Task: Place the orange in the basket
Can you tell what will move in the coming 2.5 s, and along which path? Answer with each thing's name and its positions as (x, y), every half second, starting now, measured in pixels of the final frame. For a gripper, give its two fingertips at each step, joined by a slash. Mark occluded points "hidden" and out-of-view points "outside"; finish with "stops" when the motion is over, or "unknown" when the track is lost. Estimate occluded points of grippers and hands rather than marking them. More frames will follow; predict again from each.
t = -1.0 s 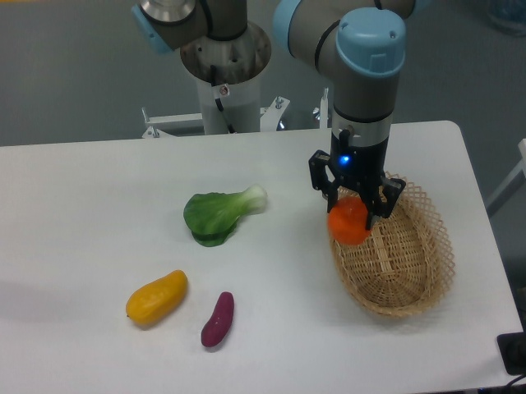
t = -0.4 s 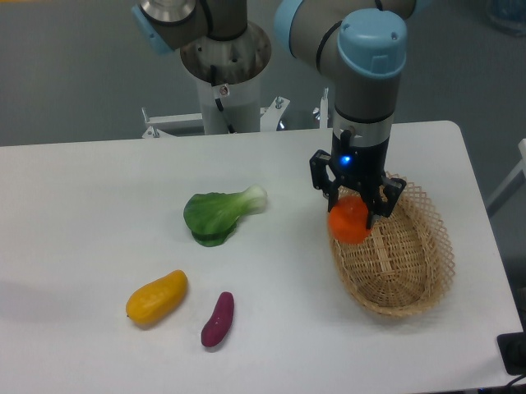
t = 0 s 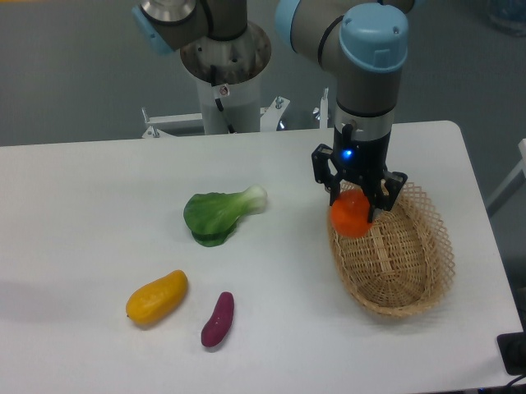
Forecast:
orange: (351, 213) (351, 207) (381, 201) (375, 207) (372, 211) (370, 215)
gripper: (369, 215)/(340, 204) (364, 210)/(338, 196) (398, 202)/(374, 189) (389, 211)/(365, 199) (385, 215)/(357, 202) (396, 217)/(356, 199)

